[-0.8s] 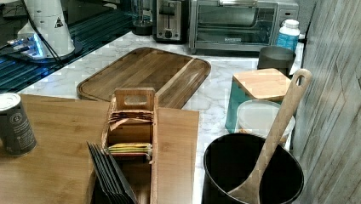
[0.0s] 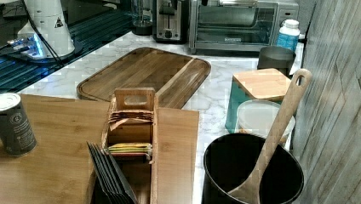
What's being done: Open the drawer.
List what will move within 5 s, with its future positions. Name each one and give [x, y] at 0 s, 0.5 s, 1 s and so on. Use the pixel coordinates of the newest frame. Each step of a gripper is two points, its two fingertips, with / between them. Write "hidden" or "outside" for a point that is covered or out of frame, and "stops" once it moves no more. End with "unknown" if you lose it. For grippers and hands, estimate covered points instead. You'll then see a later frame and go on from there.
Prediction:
black robot gripper: outside outside [148, 60]/[160, 47] [131, 73]/[145, 57] [103, 94]/[120, 75] [105, 103]/[124, 87] [107, 112]/[129, 100] [112, 109]/[133, 98] [119, 97]/[137, 88] [126, 85]/[140, 77] [131, 75]/[146, 69]

